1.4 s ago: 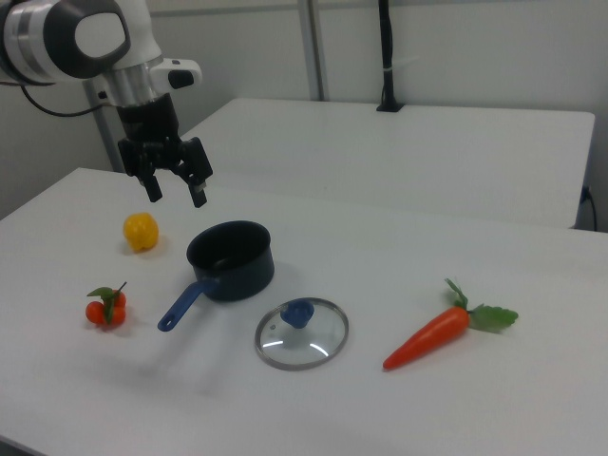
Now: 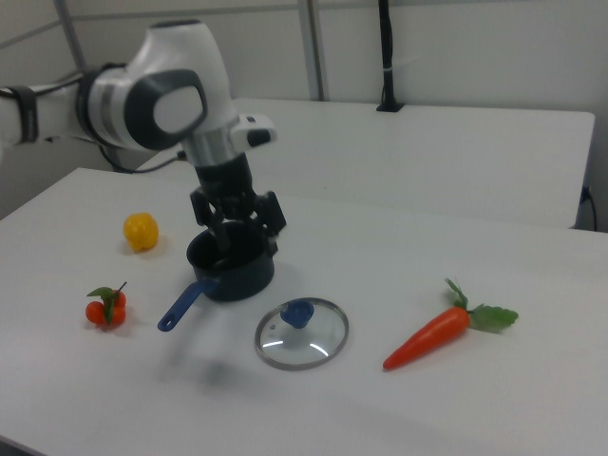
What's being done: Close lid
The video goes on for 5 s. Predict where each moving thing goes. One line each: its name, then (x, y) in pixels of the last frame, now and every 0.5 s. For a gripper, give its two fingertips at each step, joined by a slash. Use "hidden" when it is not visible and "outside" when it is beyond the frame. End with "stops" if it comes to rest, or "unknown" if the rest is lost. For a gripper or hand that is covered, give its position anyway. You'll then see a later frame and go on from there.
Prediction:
glass lid with blue knob: (302, 333) (302, 333) (302, 333) (303, 333) (304, 333) (301, 304) (286, 270) (250, 244) (226, 228) (227, 236) (228, 237)
gripper: (273, 253)/(229, 247) (307, 295)/(265, 286) (317, 316)/(276, 307) (314, 322)/(283, 314) (312, 322)/(286, 316) (318, 306)/(291, 299) (301, 248)/(275, 241) (251, 215)/(226, 211) (234, 209)/(209, 207) (235, 221)/(210, 220) (232, 225)/(208, 224)

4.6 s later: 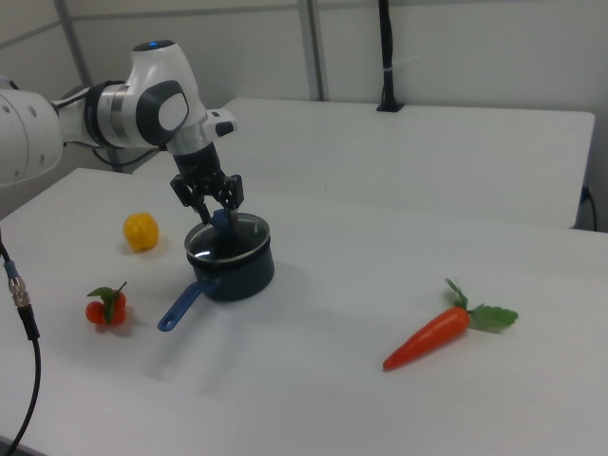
gripper: (234, 222)/(210, 221) (235, 223)/(211, 222) (236, 225)/(213, 224) (233, 229)/(209, 228) (231, 228)/(208, 226) (231, 229)/(208, 228) (233, 226)/(210, 224) (233, 230)/(210, 228) (237, 227)/(204, 226) (222, 213)/(185, 211) (212, 197)/(174, 192)

